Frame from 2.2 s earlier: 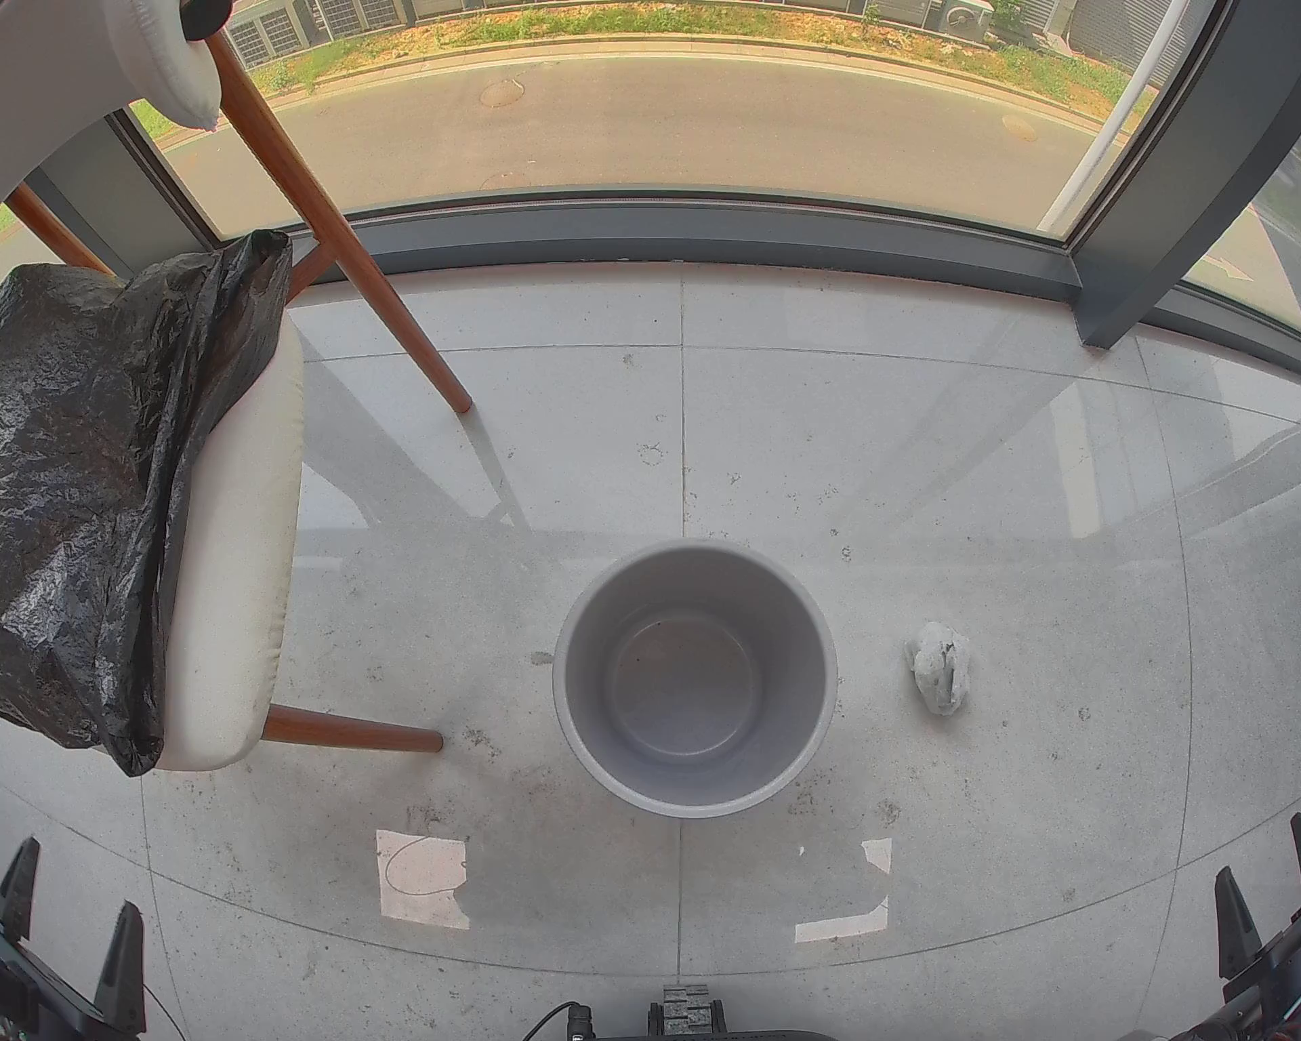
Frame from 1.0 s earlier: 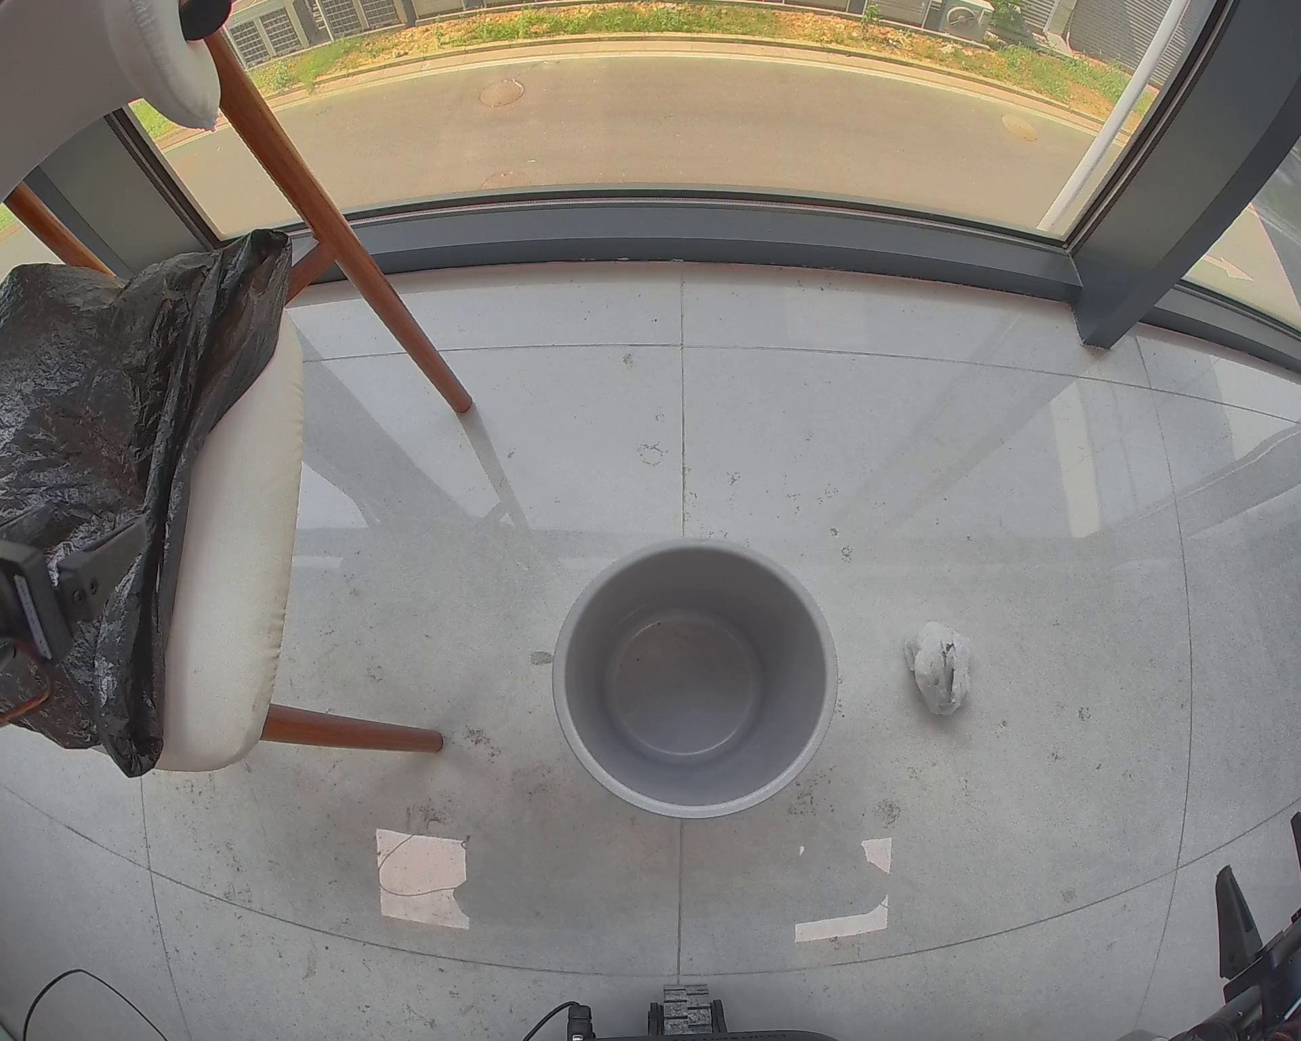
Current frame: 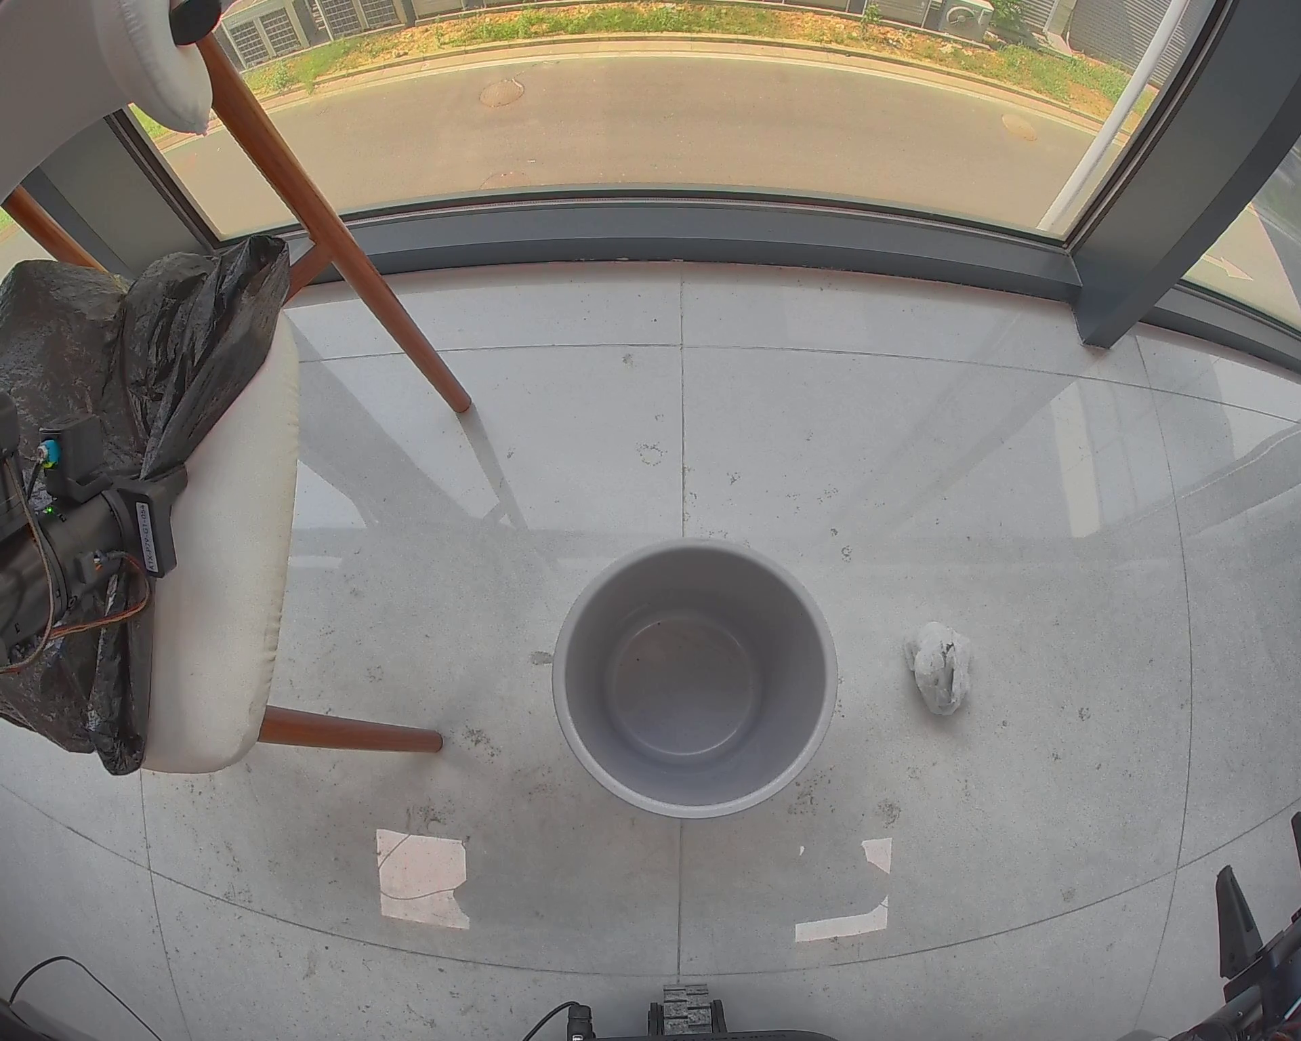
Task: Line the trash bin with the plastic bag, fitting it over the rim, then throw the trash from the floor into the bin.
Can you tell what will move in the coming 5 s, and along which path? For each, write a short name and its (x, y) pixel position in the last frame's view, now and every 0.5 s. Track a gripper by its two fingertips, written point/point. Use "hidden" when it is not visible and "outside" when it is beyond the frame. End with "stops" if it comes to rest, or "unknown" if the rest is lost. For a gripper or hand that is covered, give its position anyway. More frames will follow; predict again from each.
black plastic bag: (102, 484) (119, 500) (169, 464) (297, 463) (481, 519) (666, 575) (801, 616) (739, 593) (712, 593) (723, 614) (674, 663)
robot's left gripper: (172, 483)/(179, 484) (152, 555)/(157, 557) (179, 579)/(183, 587) (373, 581)/(379, 592) (847, 428)/(858, 436) (1009, 471)/(1021, 478) (876, 623)/(883, 632) (699, 674)/(706, 683) (661, 659)/(668, 668) (678, 728)/(685, 737) (646, 697)/(653, 706)
robot's right gripper: (1226, 868)/(1294, 821) (1225, 869)/(1293, 822) (1245, 853)/outside outside outside outside outside (1207, 463)/(1209, 464) (1042, 413)/(1044, 414) (912, 476)/(914, 475) (764, 692)/(767, 690)

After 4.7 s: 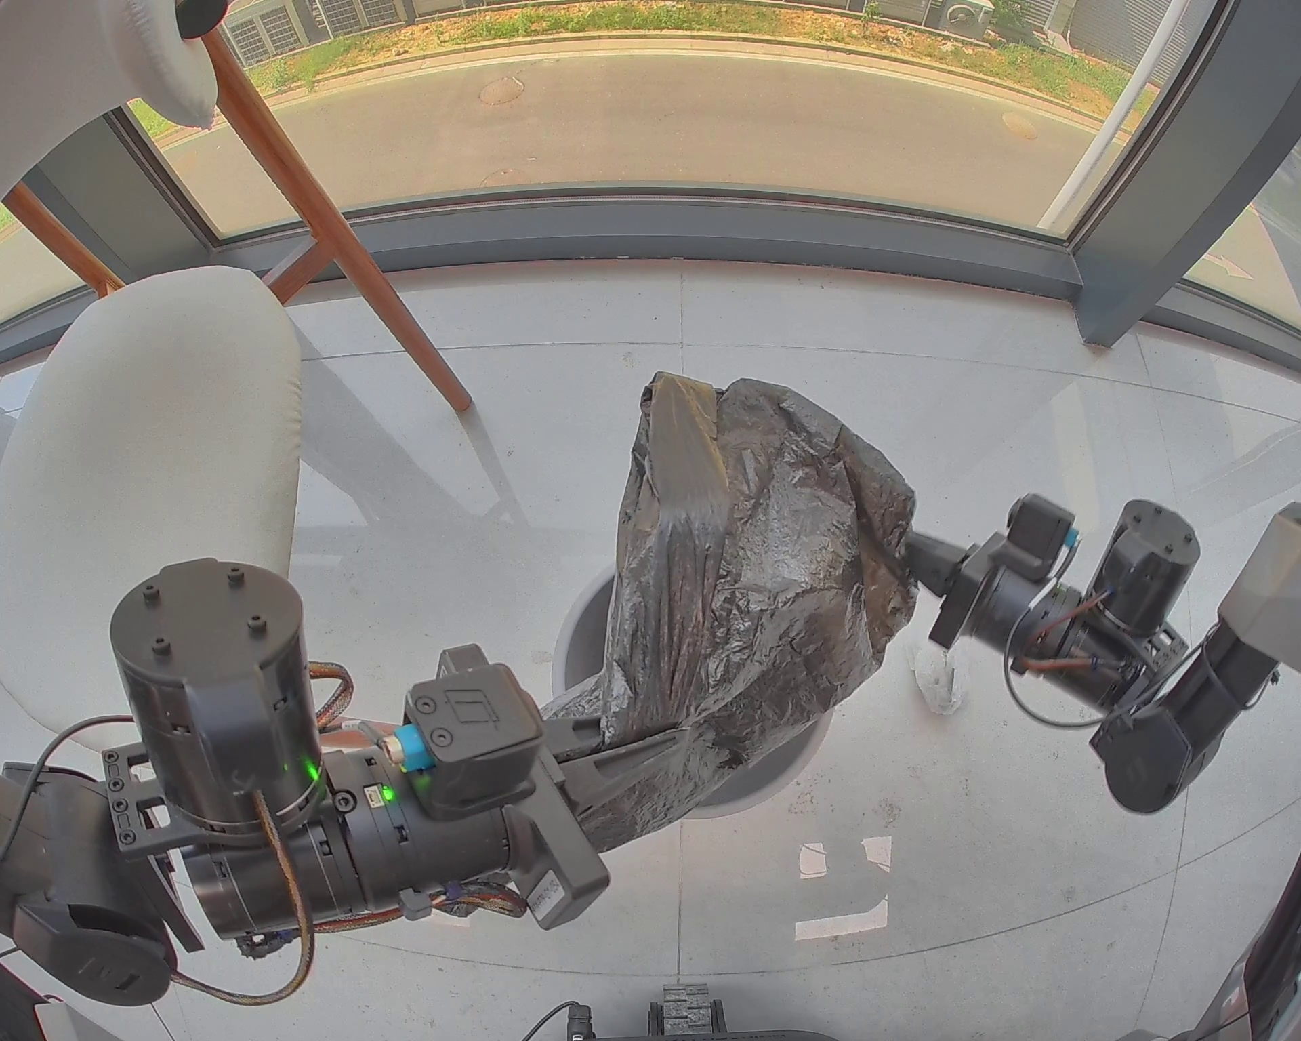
black plastic bag: (724, 620) (640, 691) (629, 674) (632, 666) (669, 644) (714, 640) (722, 649) (715, 655) (716, 657) (732, 667) (731, 666)
robot's left gripper: (673, 726)/(680, 736) (616, 672)/(623, 680) (605, 651)/(613, 659) (631, 662)/(637, 671) (673, 636)/(675, 646) (748, 703)/(747, 713) (750, 722)/(749, 732) (752, 696)/(752, 705) (738, 665)/(759, 793) (692, 661)/(742, 810) (709, 678)/(758, 810)
robot's right gripper: (860, 537)/(862, 536) (714, 753)/(716, 751) (704, 733)/(707, 731) (849, 583)/(852, 583) (967, 640)/(969, 640) (911, 536)/(976, 562) (855, 593)/(947, 615) (848, 631)/(853, 631) (827, 610)/(831, 610) (854, 637)/(858, 637) (855, 634)/(859, 633)

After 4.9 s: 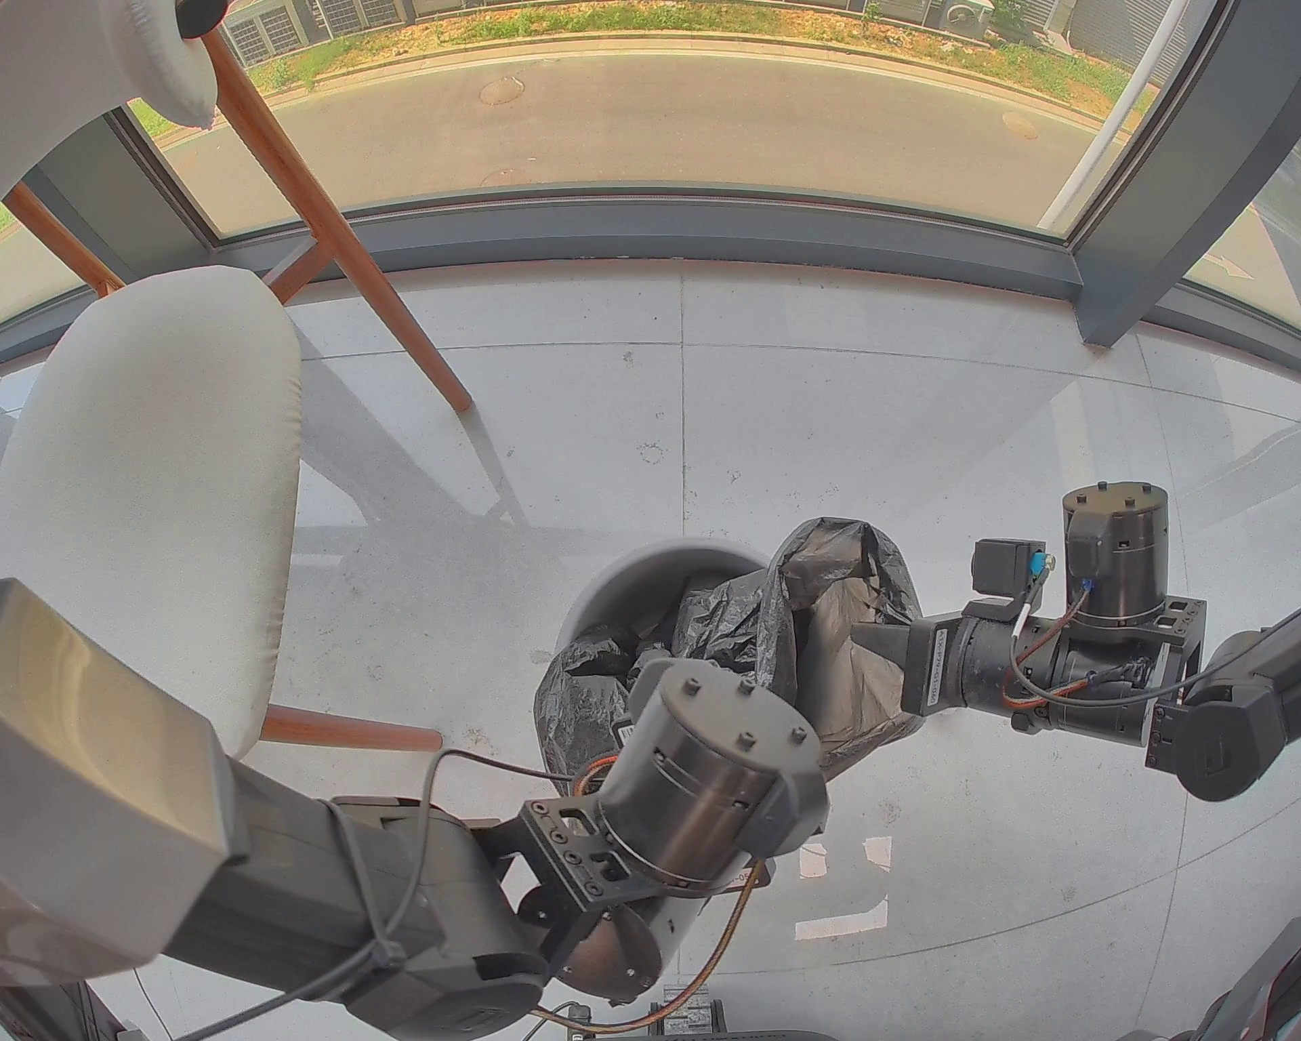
black plastic bag: (732, 667) (728, 663) (747, 658) (761, 656) (742, 683) (714, 716) (709, 705) (719, 707) (718, 721) (700, 703) (682, 661)
robot's left gripper: (710, 676)/(760, 811) (728, 747)/(730, 753) (683, 705)/(686, 711) (636, 678)/(640, 684) (608, 652)/(613, 657) (559, 673)/(564, 678) (581, 680)/(586, 685) (595, 612)/(600, 616) (581, 696)/(586, 700) (594, 641)/(599, 646) (621, 526)/(626, 530)
robot's right gripper: (855, 633)/(860, 633) (859, 646)/(864, 645) (902, 648)/(906, 647) (913, 667)/(917, 666) (902, 694)/(905, 692) (858, 777)/(862, 775) (863, 722)/(867, 720) (882, 667)/(885, 665) (853, 778)/(884, 758) (861, 751)/(940, 709) (892, 668)/(972, 640)

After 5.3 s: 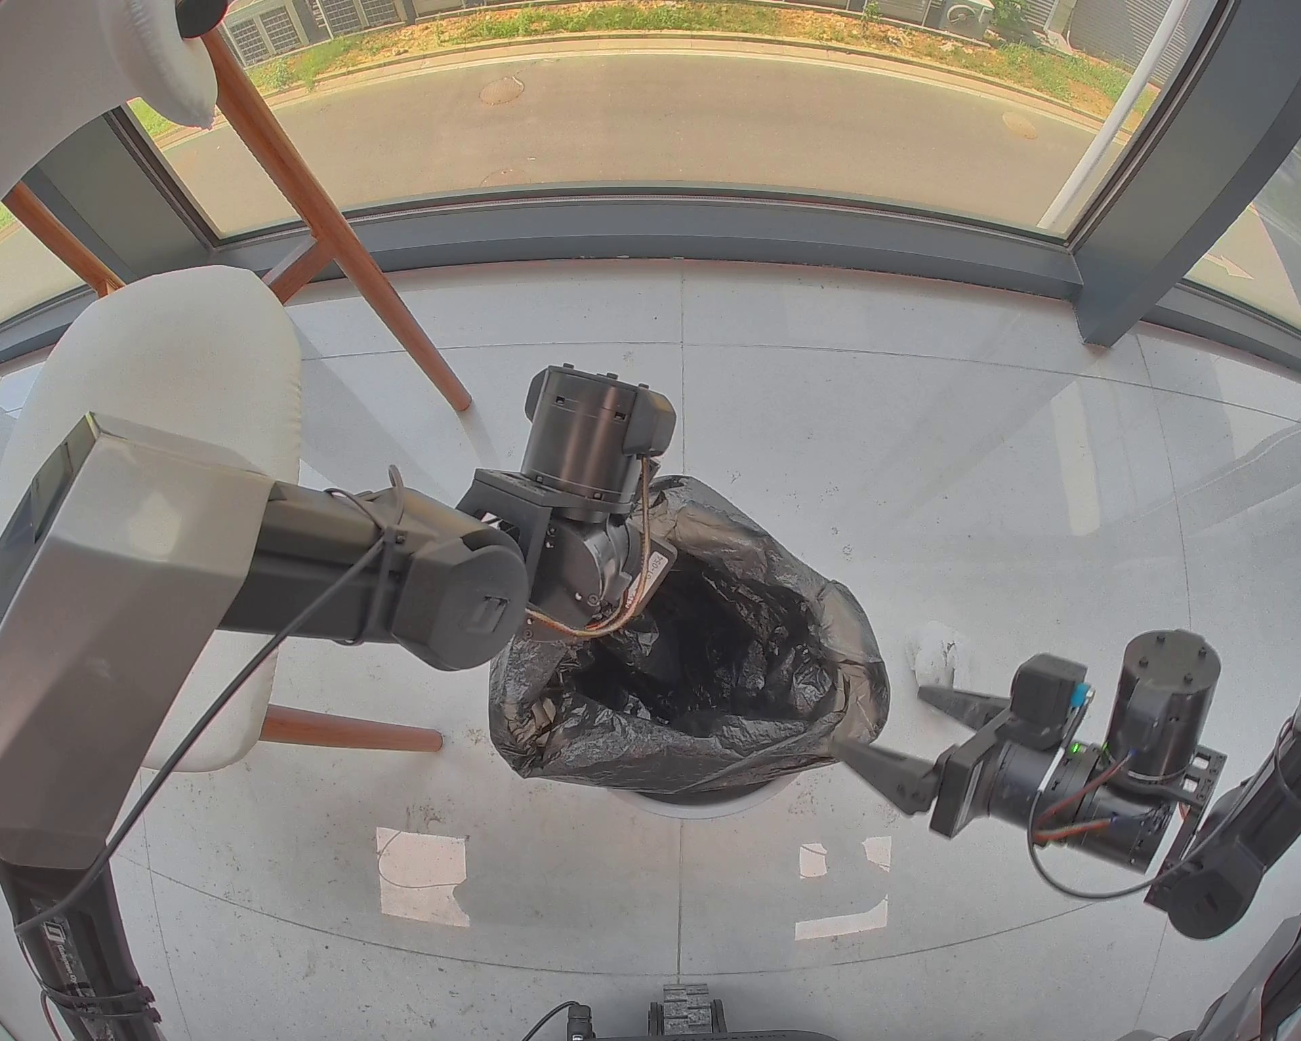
black plastic bag: (681, 649) (679, 644) (681, 645) (683, 649) (680, 660) (677, 679) (685, 669) stops
robot's left gripper: (604, 523)/(609, 526) (598, 516)/(603, 519) (613, 519)/(618, 522) (612, 522)/(617, 525) (609, 520)/(614, 523) (607, 524)/(612, 527) (590, 471)/(654, 505) (560, 456)/(671, 518) (446, 418)/(582, 485) (330, 455)/(477, 521) (297, 477)/(444, 546)
robot's right gripper: (840, 739)/(923, 696) (723, 811)/(802, 723) (681, 781)/(731, 666) (667, 807)/(711, 706) (699, 838)/(700, 834) (676, 911)/(696, 846) (762, 738)/(821, 648) (837, 643)/(911, 578) (799, 638)/(846, 600) (840, 559)/(843, 556) (860, 547)/(929, 531)

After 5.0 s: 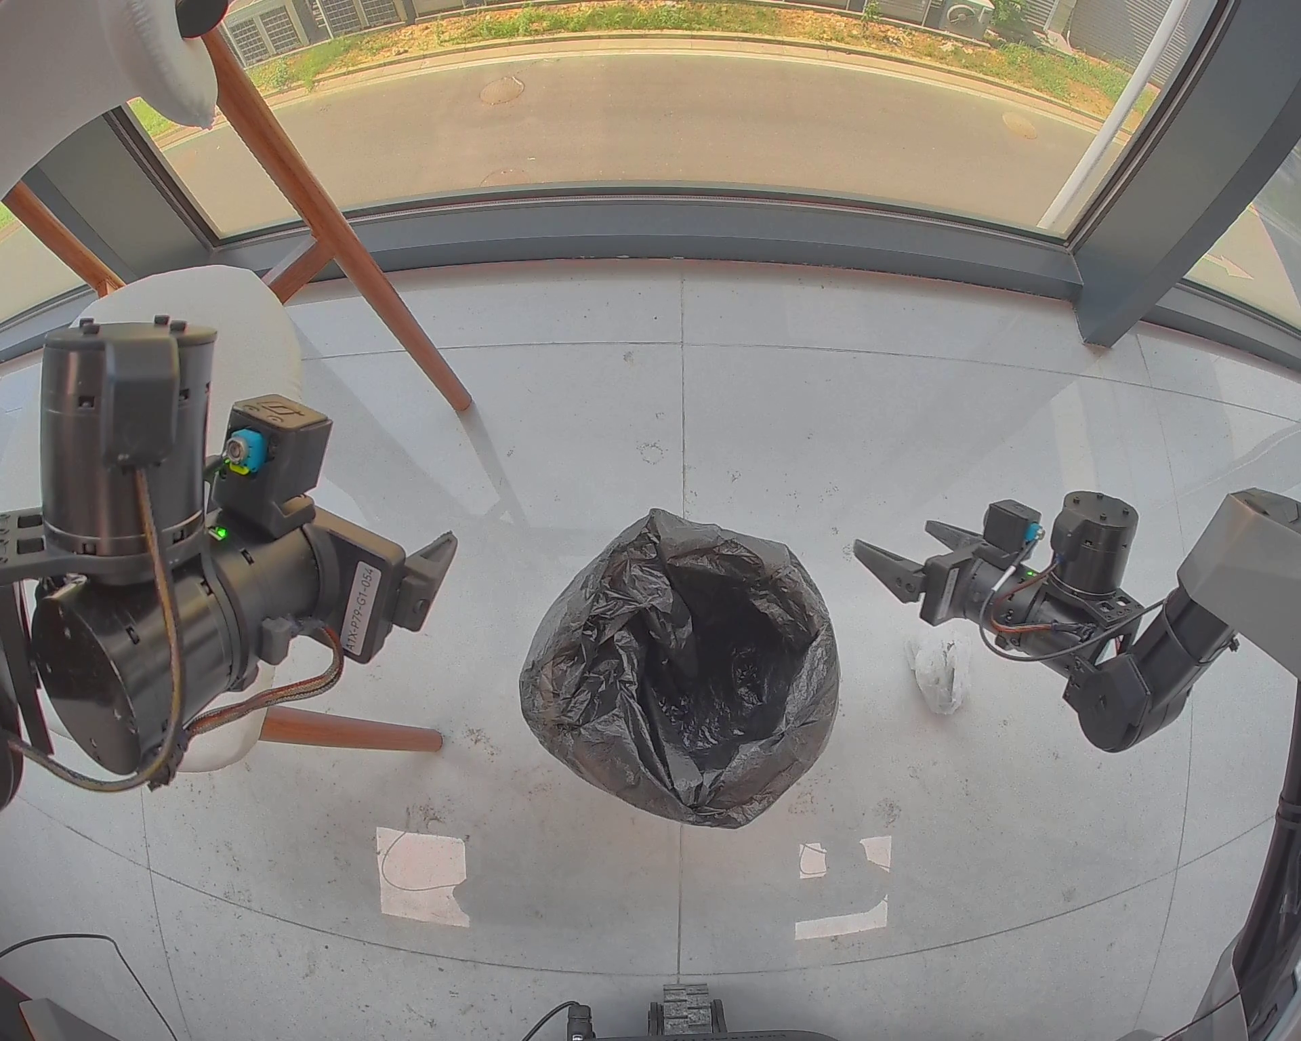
crumpled white trash: (939, 669) (940, 669) (941, 669) (911, 695) (886, 716) (885, 719) (879, 722) (870, 724) (870, 724) (879, 708) (890, 689)
robot's left gripper: (297, 477)/(444, 546) (271, 497)/(420, 566) (209, 549)/(358, 618) (155, 536)/(301, 595) (34, 552)/(160, 585) outside/(60, 622) outside/(44, 588) outside/(48, 565) stops
robot's right gripper: (860, 547)/(929, 531) (952, 633)/(1018, 621) (921, 697)/(976, 684) (951, 687)/(955, 686) (999, 591)/(1003, 590) (972, 615)/(1038, 601) (895, 664)/(966, 645) (873, 718)/(940, 699) (852, 699)/(919, 683) (851, 692)/(907, 679) (879, 682)/(884, 681)

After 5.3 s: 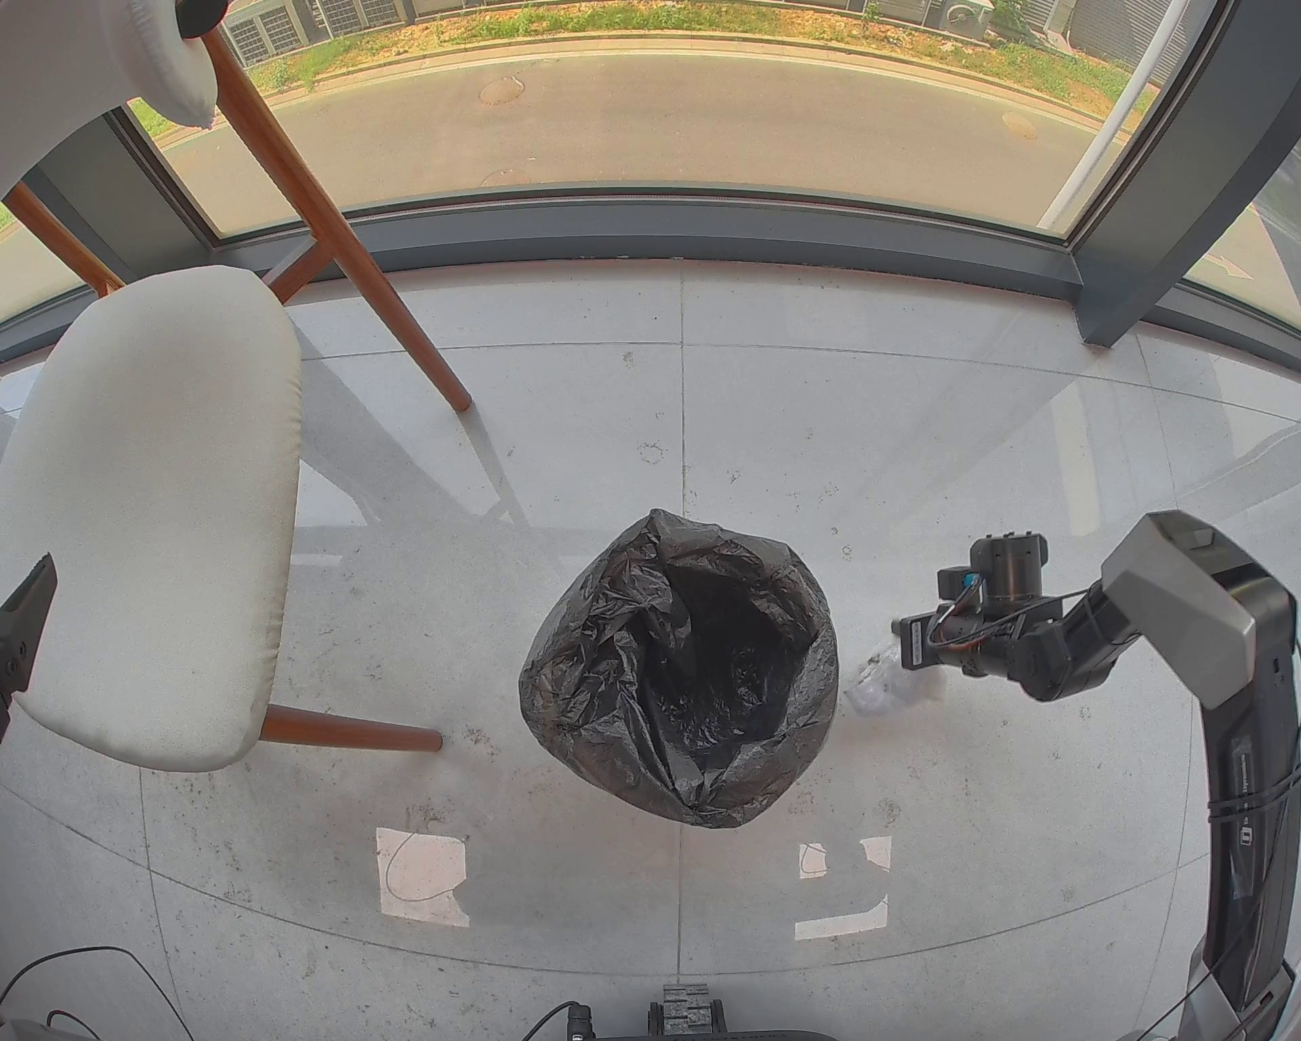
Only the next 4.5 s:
crumpled white trash: (897, 677) (902, 568) (842, 565) (739, 632) (697, 659) stops
robot's left gripper: outside/(49, 570) outside/(42, 569) outside outside outside outside outside outside outside outside
robot's right gripper: (895, 629)/(900, 627) (942, 486)/(948, 485) (819, 485)/(826, 483) (691, 540)/(786, 510) (871, 465)/(974, 455) (1244, 548)/outside (1241, 842)/outside (1214, 882)/(1285, 828) stops

